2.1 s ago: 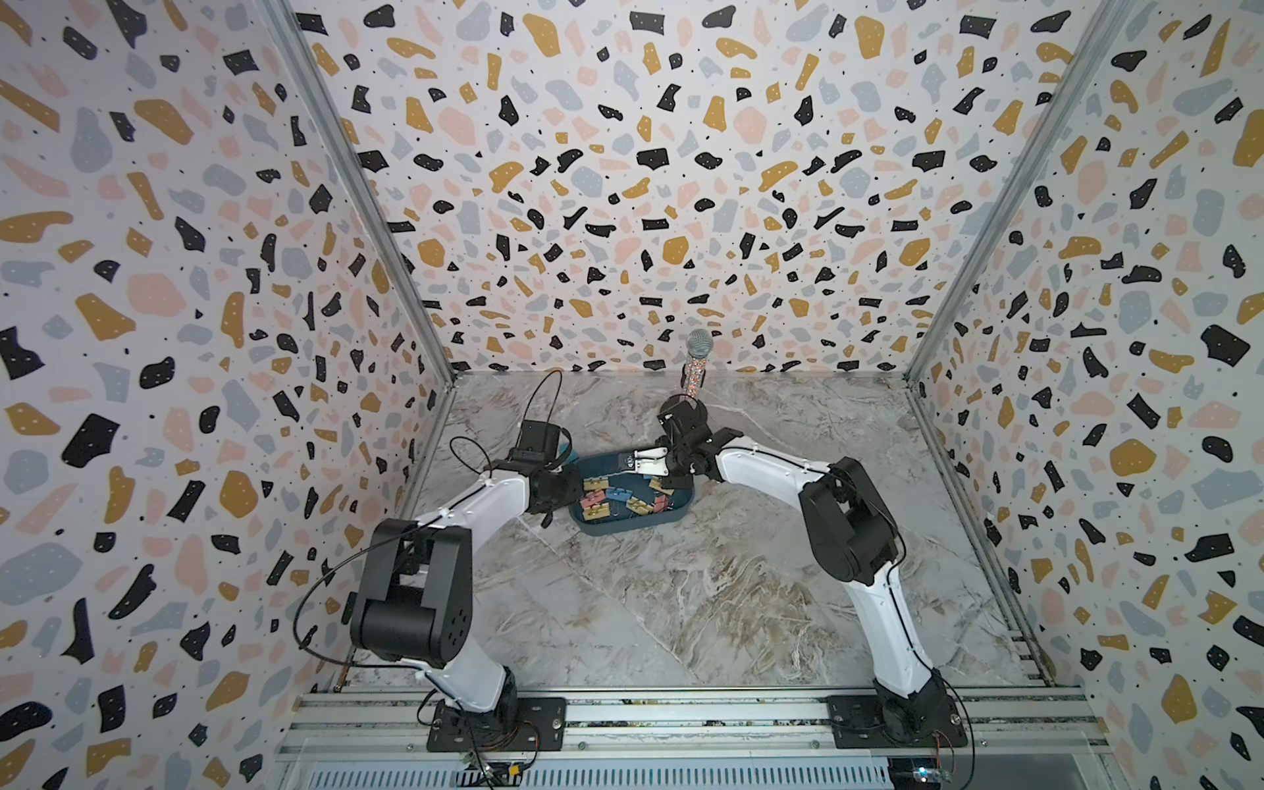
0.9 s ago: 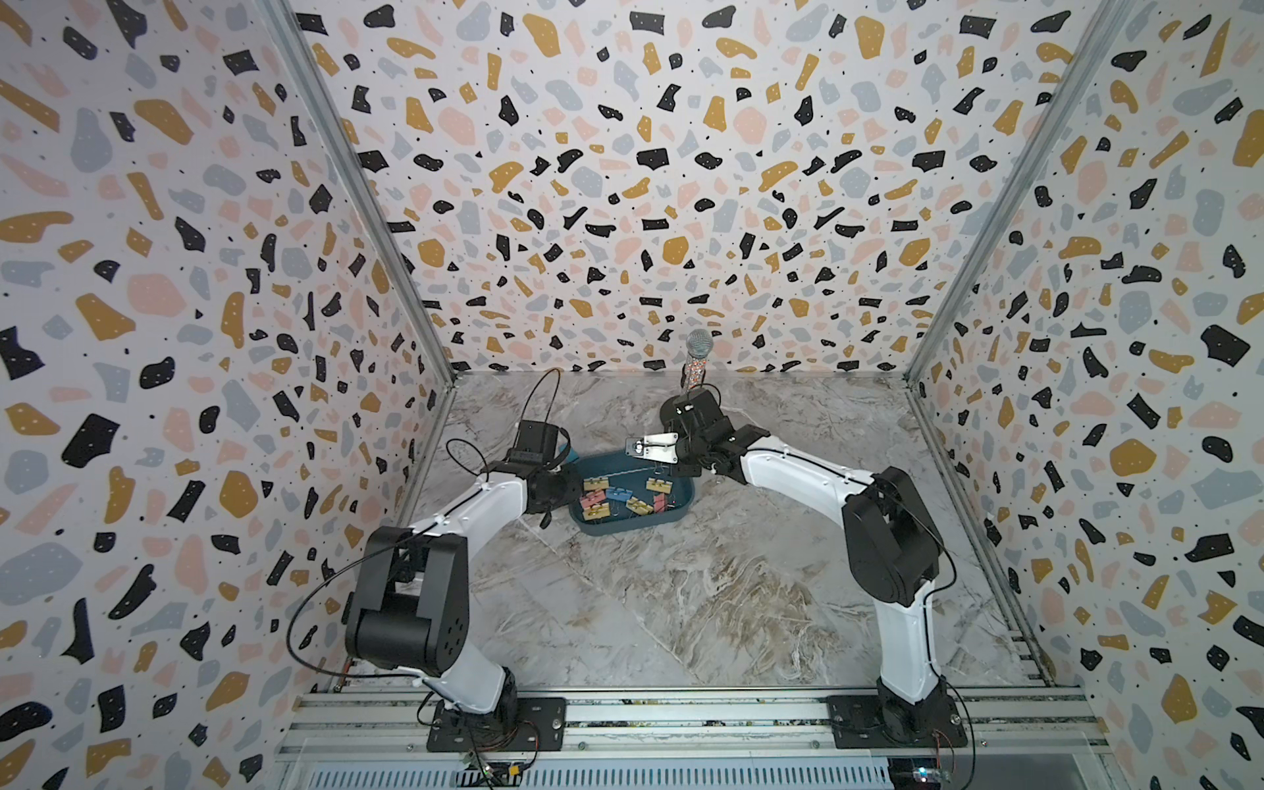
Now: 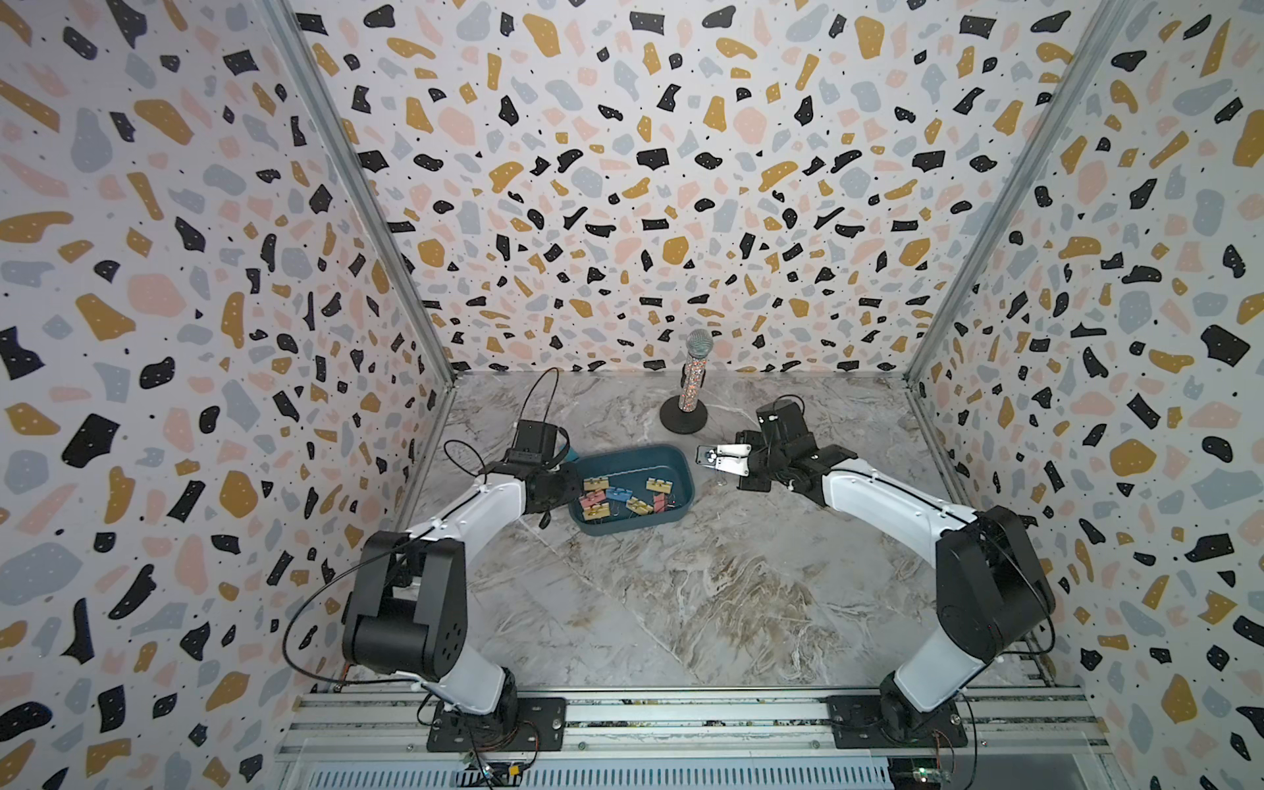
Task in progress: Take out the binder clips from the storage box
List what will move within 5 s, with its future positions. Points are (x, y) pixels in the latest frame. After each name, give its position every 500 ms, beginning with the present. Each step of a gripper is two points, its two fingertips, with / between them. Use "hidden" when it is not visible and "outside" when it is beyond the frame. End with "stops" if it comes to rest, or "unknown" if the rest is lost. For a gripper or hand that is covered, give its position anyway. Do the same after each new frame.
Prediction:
robot's right gripper: (726, 459)/(726, 457) (730, 478)/(730, 476) (725, 482)/(725, 481) (721, 487)/(721, 486) (723, 486)/(723, 485) (723, 488)/(723, 487) (722, 489)/(722, 487) (722, 495)/(722, 485) (726, 499)/(726, 486) (728, 481)/(731, 463) (709, 460)/(713, 443)

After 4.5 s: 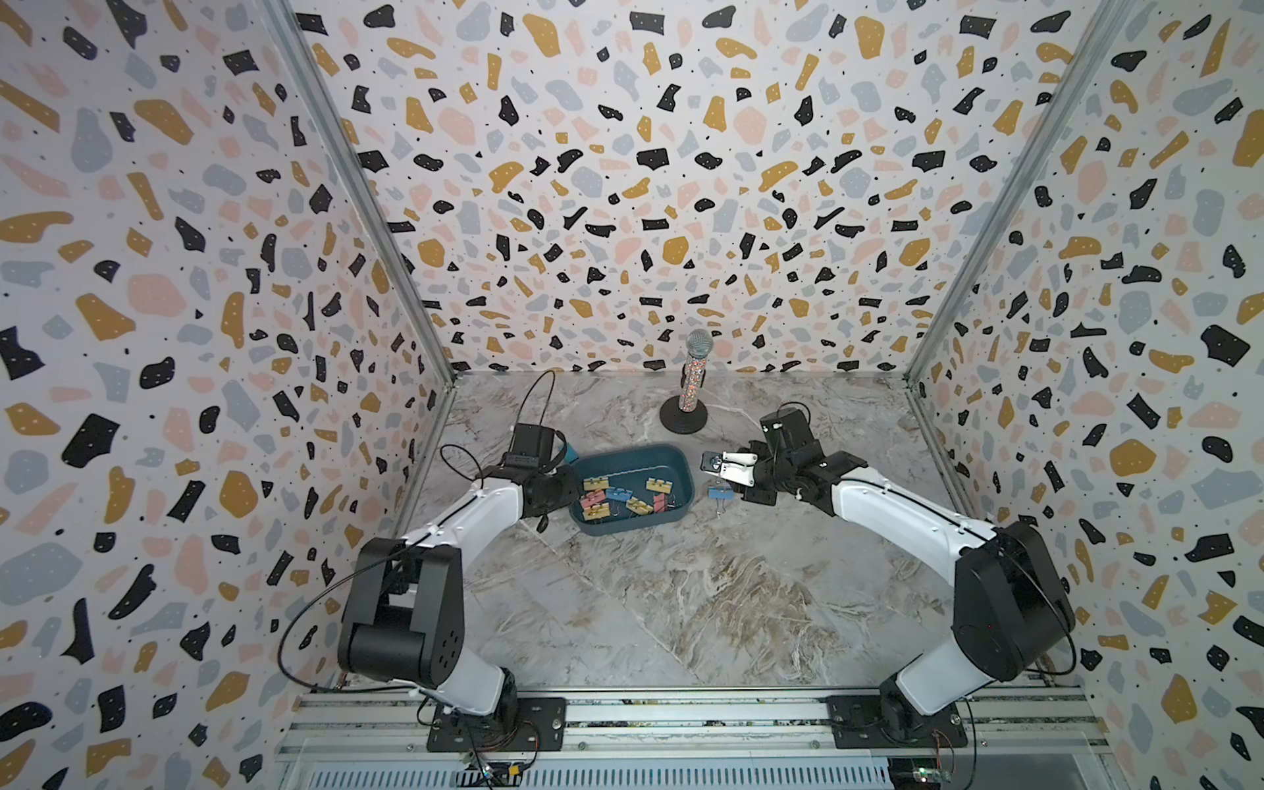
yellow binder clip: (660, 484) (660, 484) (660, 484) hidden hidden hidden (656, 485) (650, 482) (656, 456) (691, 440) (743, 434)
robot's right gripper: (728, 481)/(731, 463) (708, 460)/(713, 443) (670, 483)/(671, 470) (660, 492)/(661, 480) (659, 496)/(660, 483) (655, 491)/(657, 478) (655, 484)/(655, 481) (653, 476)/(653, 475) (659, 450)/(659, 449) (695, 434)/(696, 433) (745, 429)/(746, 428)

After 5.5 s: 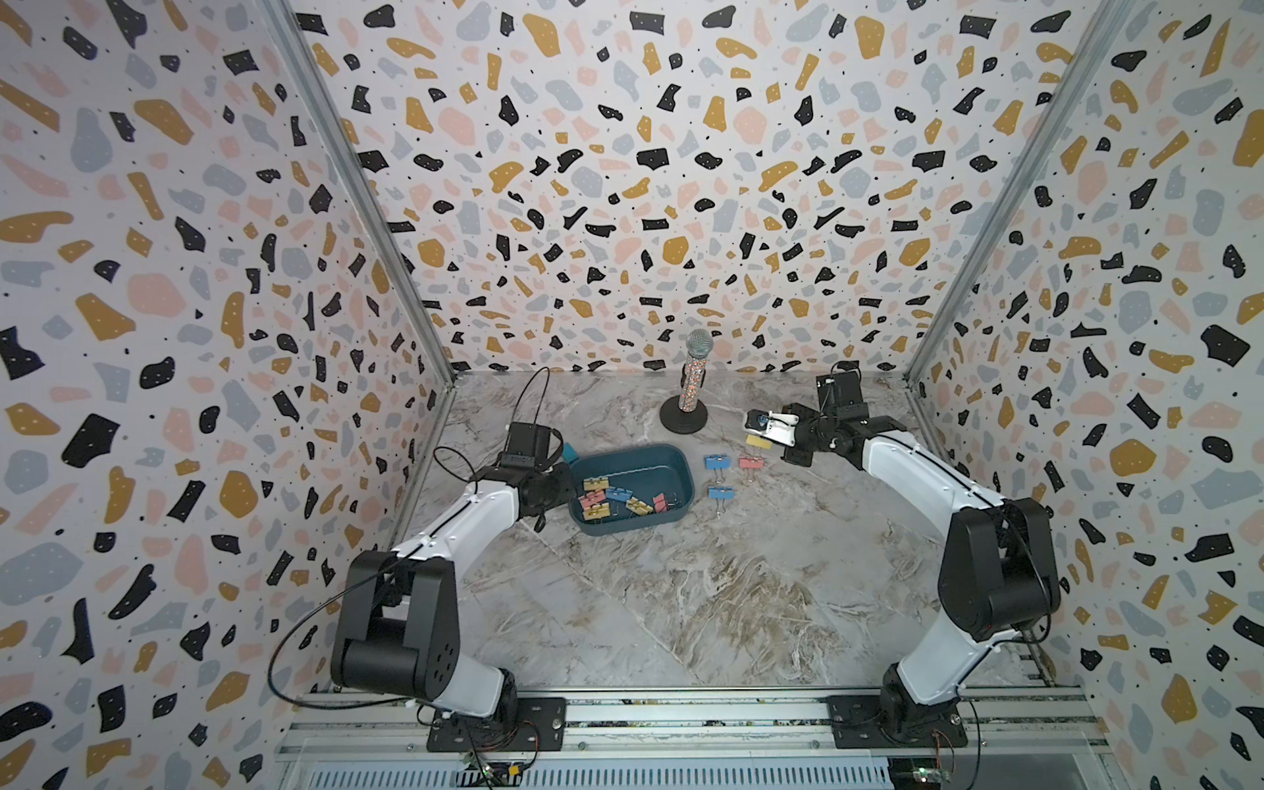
yellow binder clip: (758, 440) (770, 449) (780, 457) (782, 460) (783, 463) (785, 464) (786, 464) (786, 464) hidden (786, 464) hidden
robot's right gripper: (763, 436)/(763, 435) (778, 454)/(779, 453) (785, 452)/(785, 451) (788, 461)/(788, 460) (788, 461)/(788, 460) (789, 458)/(790, 457) (790, 462)/(790, 461) (789, 463)/(789, 461) (788, 469)/(788, 460) (789, 458)/(790, 441) (730, 455)/(730, 442)

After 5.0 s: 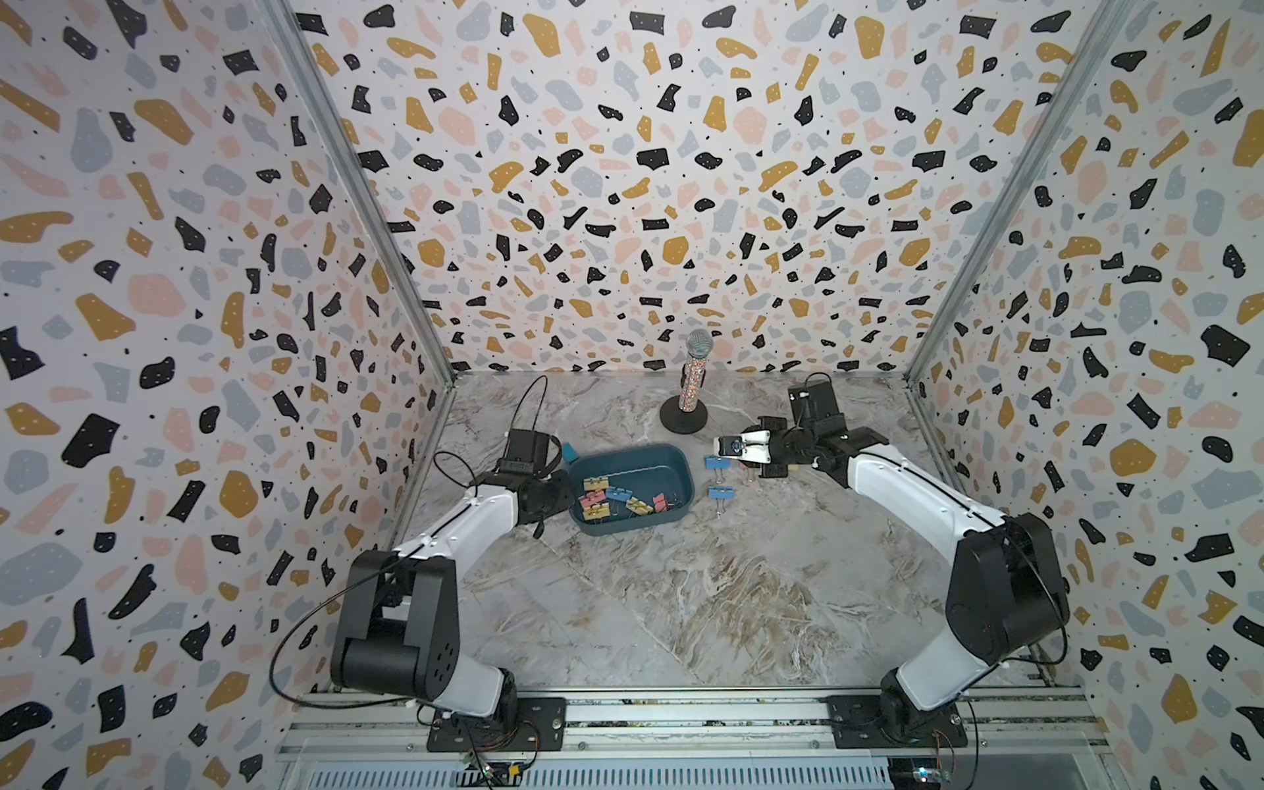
robot's right gripper: (730, 455)/(730, 442) (665, 468)/(665, 460) (627, 489)/(628, 476) (607, 486)/(608, 471) (600, 489)/(602, 475) (596, 489)/(598, 475) (594, 486)/(596, 474) (591, 485)/(592, 479) (590, 477)/(590, 475) (595, 472)/(595, 471) (601, 463)/(602, 461)

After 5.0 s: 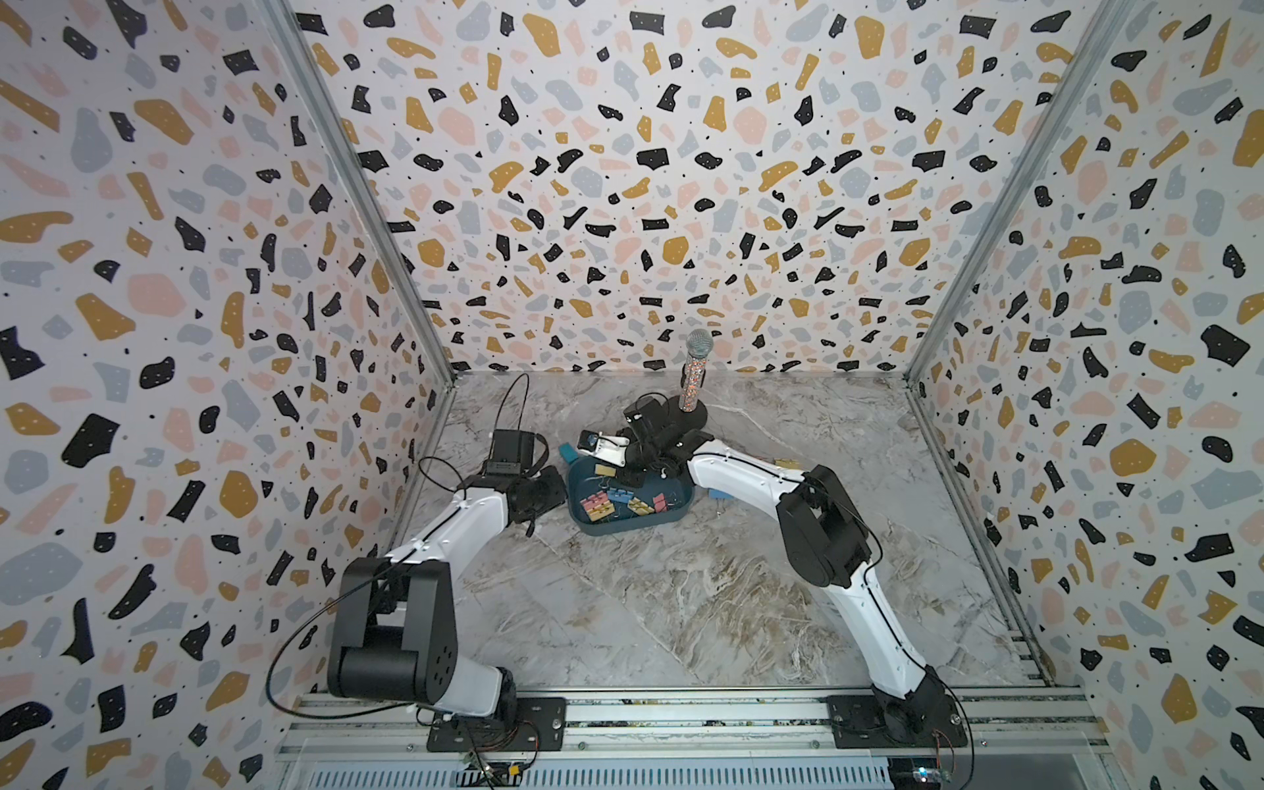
yellow binder clip: (606, 470) (624, 460) (681, 440) (737, 454) (762, 468) (780, 477) (783, 485) (784, 493) stops
robot's right gripper: (601, 463)/(602, 461) (621, 451)/(622, 450) (683, 434)/(684, 432) (737, 449)/(737, 448) (764, 462)/(764, 461) (781, 471)/(781, 469) (781, 479)/(782, 478) (784, 488)/(784, 486) stops

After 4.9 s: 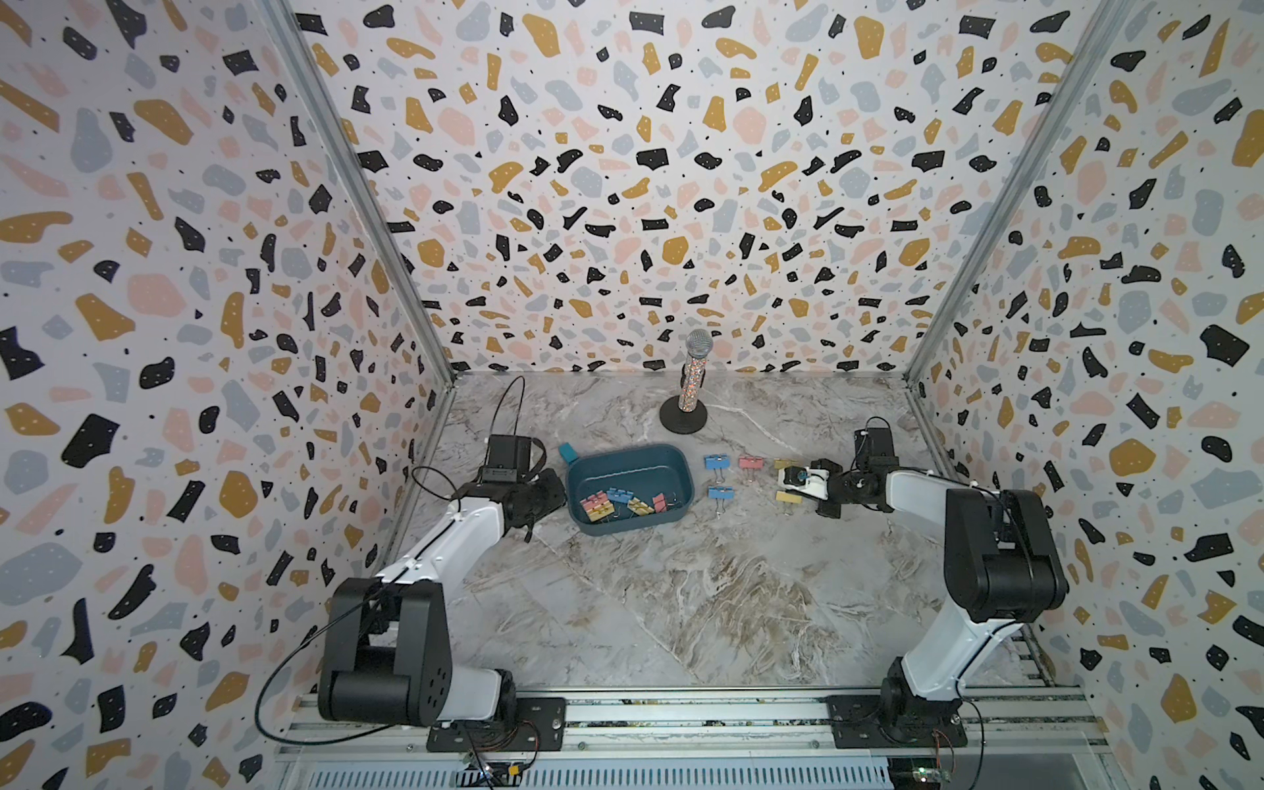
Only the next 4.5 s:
robot's right gripper: (789, 491)/(789, 490) (788, 490)/(788, 489) (789, 497)/(789, 491) (789, 506)/(790, 489) (791, 489)/(794, 467) (743, 483)/(744, 467) (704, 481)/(705, 470) (651, 500)/(651, 484) (627, 499)/(628, 485) (618, 499)/(620, 484)

